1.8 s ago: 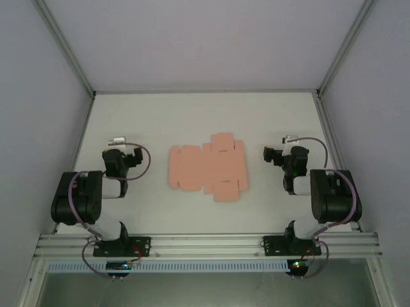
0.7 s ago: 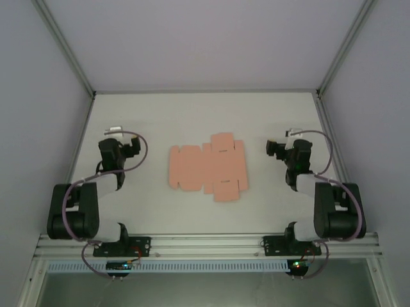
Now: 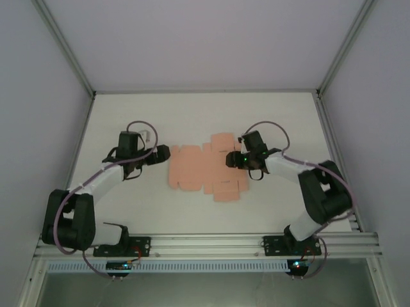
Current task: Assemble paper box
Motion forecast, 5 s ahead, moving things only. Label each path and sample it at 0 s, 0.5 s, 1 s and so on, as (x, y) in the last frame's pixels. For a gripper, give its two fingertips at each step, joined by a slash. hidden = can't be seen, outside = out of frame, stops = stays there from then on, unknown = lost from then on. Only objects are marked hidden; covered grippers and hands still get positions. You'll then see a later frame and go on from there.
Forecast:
pink cardboard box: (209, 167) (207, 164) (208, 149) (206, 154) (205, 160) (203, 166) (204, 170) (204, 170) (203, 169) stops
robot's left gripper: (150, 153)/(168, 149) (174, 160)/(179, 157) (180, 146)/(180, 146) (175, 137)/(175, 137) (155, 146)/(168, 140) (161, 150)/(175, 143) (182, 125)/(196, 122) (193, 140)/(202, 140) (202, 143)/(208, 142) (156, 149)/(173, 145) (152, 163)/(171, 159)
robot's right gripper: (229, 160)/(239, 161) (226, 159)/(235, 161) (238, 151)/(251, 153) (245, 146)/(249, 147) (238, 153)/(238, 153) (234, 153)/(234, 153) (224, 148)/(224, 148) stops

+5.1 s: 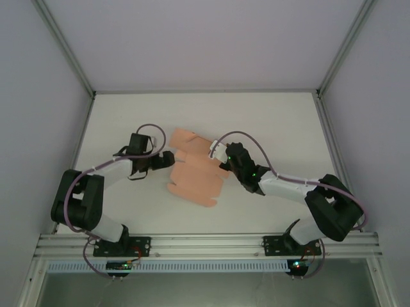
pink cardboard box: (201, 168) (203, 171) (204, 174) (205, 165) (207, 163) (208, 164) (208, 163) (207, 163) (206, 163) (204, 162) (199, 160)
robot's left gripper: (154, 161)/(173, 157) (176, 156)/(190, 157) (172, 156)/(192, 159) (135, 140)/(155, 134) (154, 140)/(167, 137) (177, 154)/(186, 155) (183, 151)/(191, 153) (188, 147)/(190, 148) (188, 143)/(191, 144) (189, 142)/(190, 143) (181, 140)/(182, 140)
robot's right gripper: (225, 146)/(225, 146) (225, 149)/(225, 149) (225, 149)/(225, 149) (219, 140)/(219, 140) (217, 140)/(217, 140) (218, 141)/(218, 141) (217, 143)/(217, 143) (217, 145)/(217, 145) (217, 146)/(217, 146) (216, 147)/(217, 144) (225, 143)/(244, 127)

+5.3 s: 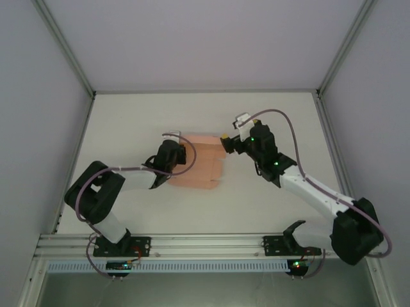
robot's right gripper: (225, 134)/(248, 122) (217, 145)/(237, 135) (220, 141)/(242, 136) (235, 156)/(257, 154) (214, 146)/(235, 141) (220, 150)/(242, 144) (251, 148)/(270, 146) (223, 159)/(233, 151) (208, 157)/(216, 150) (218, 139)/(218, 139) (217, 141)/(222, 140)

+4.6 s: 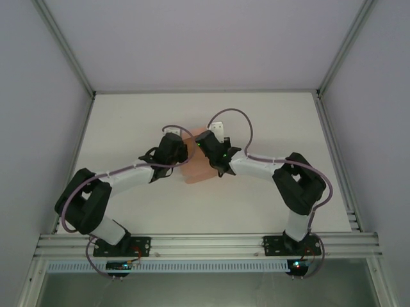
pink cardboard box: (201, 155) (201, 158) (205, 156) (202, 158) (199, 160) (195, 168) (190, 180) (194, 184) (201, 184) (201, 184) (196, 181)
robot's left gripper: (183, 145)/(184, 145) (185, 148)/(185, 148) (188, 145)/(189, 145) (190, 148)/(191, 147) (184, 146)/(184, 146) (185, 145)/(186, 146) (189, 167)/(189, 168) (199, 161)/(200, 169) (203, 146)/(208, 169) (135, 132)/(159, 133) (126, 156)/(148, 149)
robot's right gripper: (218, 138)/(219, 138) (217, 141)/(221, 140) (224, 137)/(225, 137) (226, 141)/(227, 141) (211, 145)/(232, 137) (229, 141)/(253, 138) (251, 157)/(274, 161) (254, 163)/(276, 168) (247, 163)/(269, 162) (208, 167)/(215, 150) (200, 171)/(201, 163)

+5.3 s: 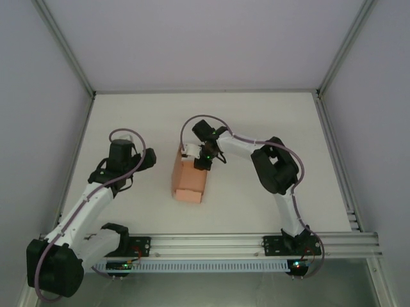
pink cardboard box: (190, 177) (209, 155) (211, 153) (213, 152) (214, 153) (215, 153) (216, 152) (216, 149) (215, 144) (214, 150) (215, 153)
robot's left gripper: (128, 158)/(150, 151) (134, 159)/(153, 152) (180, 165)/(188, 162) (194, 158)/(198, 157) (195, 157)/(201, 157) (198, 154)/(201, 154) (198, 154)/(201, 154) (198, 157)/(201, 158) (197, 156)/(198, 157) (194, 157)/(196, 157) (186, 154)/(208, 160)
robot's right gripper: (197, 165)/(197, 164) (229, 161)/(230, 161) (231, 165)/(232, 165) (229, 164)/(229, 164) (229, 164)/(230, 164) (229, 165)/(230, 165) (227, 162)/(232, 163) (222, 152)/(240, 156) (237, 153)/(256, 158) (245, 160)/(265, 166) (243, 160)/(265, 162)

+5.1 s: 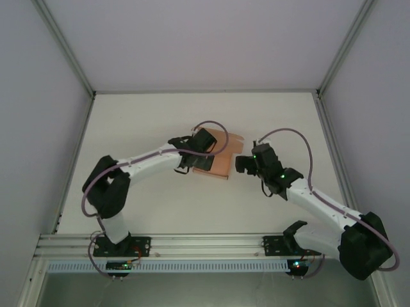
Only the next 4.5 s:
pink cardboard box: (215, 153) (215, 153) (216, 149) (217, 144) (214, 138) (212, 135) (209, 143) (208, 150) (206, 153) (204, 152)
robot's left gripper: (186, 152)/(207, 158) (182, 126)/(199, 135) (198, 134)/(199, 135) (201, 130)/(201, 130) (202, 122)/(202, 122) (203, 127)/(203, 127) (200, 140)/(206, 140) (185, 139)/(202, 137) (178, 144)/(195, 138) (190, 149)/(198, 146)
robot's right gripper: (241, 158)/(264, 158) (233, 137)/(244, 129) (238, 141)/(241, 138) (237, 134)/(237, 133) (230, 125)/(231, 125) (230, 127)/(230, 127) (229, 139)/(230, 139) (227, 144)/(227, 144) (222, 150)/(224, 150) (219, 162)/(228, 161)

